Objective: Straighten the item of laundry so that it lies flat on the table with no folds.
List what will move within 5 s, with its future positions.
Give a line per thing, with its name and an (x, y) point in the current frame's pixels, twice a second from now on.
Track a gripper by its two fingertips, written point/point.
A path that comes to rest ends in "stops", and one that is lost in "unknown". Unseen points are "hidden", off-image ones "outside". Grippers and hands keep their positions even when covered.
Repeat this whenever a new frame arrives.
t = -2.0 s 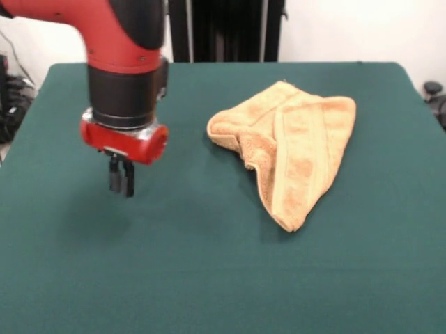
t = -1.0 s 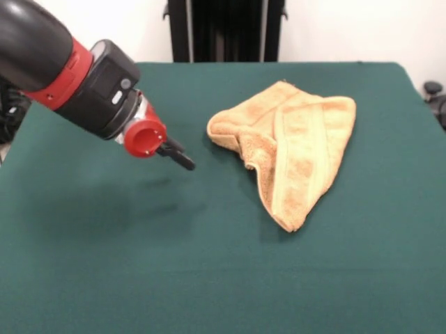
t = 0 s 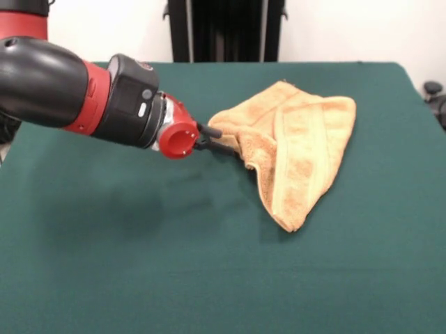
orange towel: (290, 144) (290, 144) (290, 144) (290, 144) (290, 144) (290, 144) (290, 144) (290, 145) (289, 147) (262, 160) (243, 170)
gripper: (231, 149)/(221, 136) (225, 138)/(216, 126) (225, 138)/(214, 127) (229, 152)/(217, 140) (259, 136)/(247, 126) (272, 130)/(259, 120) (270, 150)/(255, 141) (271, 170)/(255, 161) (271, 175)/(252, 167) (256, 189)/(230, 181) (174, 239)/(144, 229)

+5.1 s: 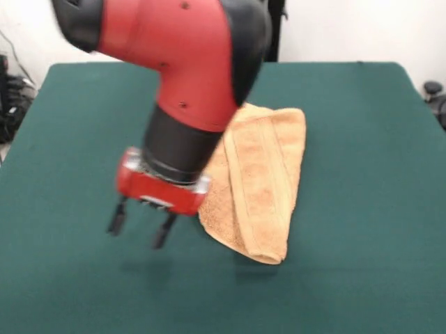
orange towel: (240, 171) (240, 171) (240, 171) (240, 171) (241, 171) (241, 171) (242, 170) (242, 170) (242, 170) (244, 169) (250, 165)
gripper: (161, 242)/(131, 232) (81, 263)/(52, 249) (73, 257)/(61, 242) (86, 254)/(78, 238) (132, 239)/(125, 224) (195, 211)/(185, 197) (204, 210)/(196, 196) (207, 210)/(199, 195) (210, 210)/(201, 196) (211, 208)/(203, 194) (235, 199)/(226, 184)

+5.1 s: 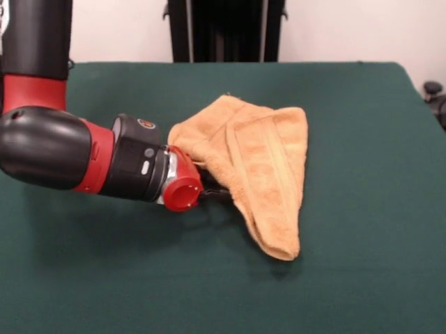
orange towel: (250, 164) (257, 155) (259, 152) (259, 149) (259, 147) (257, 147) (251, 150) (240, 158) (232, 166) (229, 169) (229, 169)
gripper: (240, 196)/(232, 182) (258, 181)/(248, 167) (263, 173)/(251, 159) (260, 169)/(248, 155) (259, 167)/(247, 152) (257, 170)/(245, 153) (229, 176)/(216, 158) (190, 182)/(178, 163) (168, 177)/(157, 158) (147, 153)/(137, 133) (142, 161)/(132, 142)

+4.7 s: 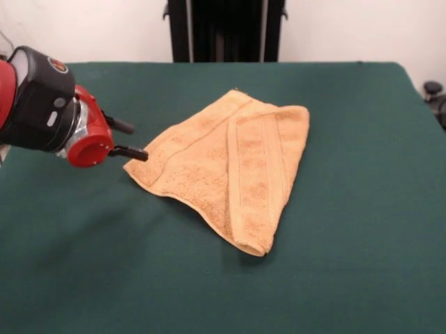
gripper: (143, 153)/(133, 133) (145, 167)/(136, 148) (169, 185)/(159, 166) (167, 227)/(158, 206) (162, 226)/(154, 206) (169, 215)/(161, 195) (177, 214)/(170, 193) (189, 205)/(182, 184) (212, 180)/(206, 160) (217, 168)/(212, 149) (200, 177)/(194, 159)

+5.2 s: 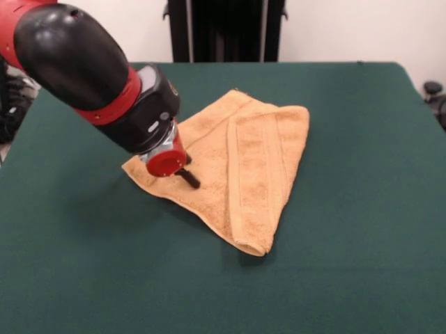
orange towel: (229, 169) (227, 170) (226, 171) (219, 175) (171, 207) (115, 241) (101, 246) (112, 242) (114, 242) (117, 242) (119, 241)
gripper: (195, 181)/(189, 162) (191, 189)/(185, 171) (189, 192)/(180, 174) (183, 196)/(167, 178) (139, 223)/(120, 203) (49, 286)/(26, 265) (16, 298)/(9, 276) (34, 262)/(37, 241) (39, 261)/(42, 241) (58, 264)/(63, 243) (68, 264)/(69, 244)

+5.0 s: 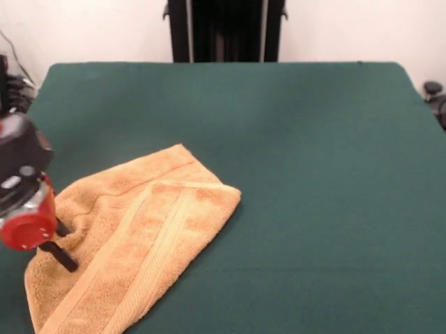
orange towel: (119, 241) (113, 248) (103, 254) (91, 259) stops
gripper: (69, 265)/(68, 244) (64, 283)/(46, 261) (50, 294)/(29, 272) (14, 296)/outside outside outside outside outside outside (22, 246)/(6, 224) (30, 246)/(15, 225)

